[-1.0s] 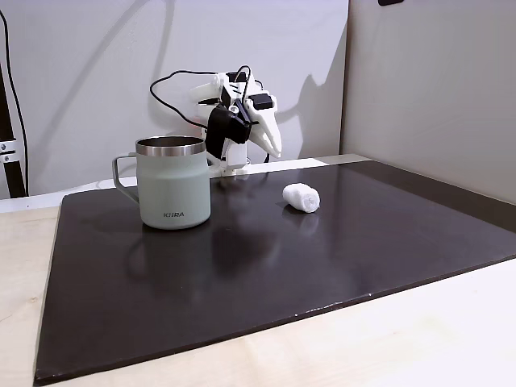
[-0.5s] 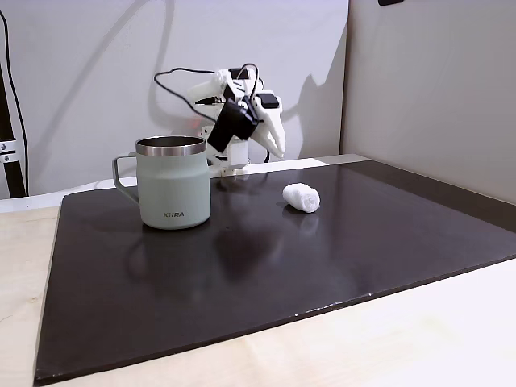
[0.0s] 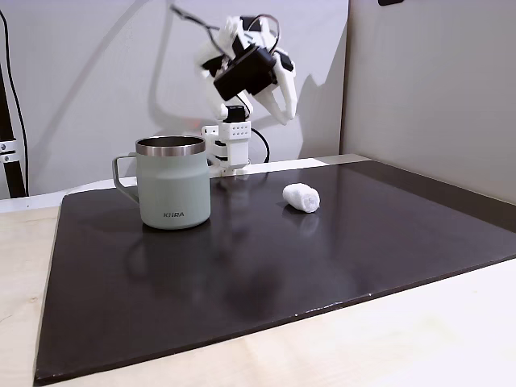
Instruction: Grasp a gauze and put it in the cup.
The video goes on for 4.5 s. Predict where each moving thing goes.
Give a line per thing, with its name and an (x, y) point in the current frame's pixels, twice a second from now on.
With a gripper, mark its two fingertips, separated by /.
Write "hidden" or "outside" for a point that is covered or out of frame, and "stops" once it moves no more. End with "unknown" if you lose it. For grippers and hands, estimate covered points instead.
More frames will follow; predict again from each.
white gauze roll: (301, 198) (301, 198) (298, 198) (296, 198) (293, 187) (273, 129) (193, 78) (161, 103) (166, 123) hidden
white robot gripper: (285, 124)/(292, 119) (272, 141)/(311, 139) (276, 163)/(309, 161) (281, 184)/(307, 182) (284, 191)/(304, 189) (264, 134)/(284, 133) (186, 85)/(202, 87) (154, 110)/(170, 113) (161, 130)/(188, 129) (162, 131)/(207, 126)

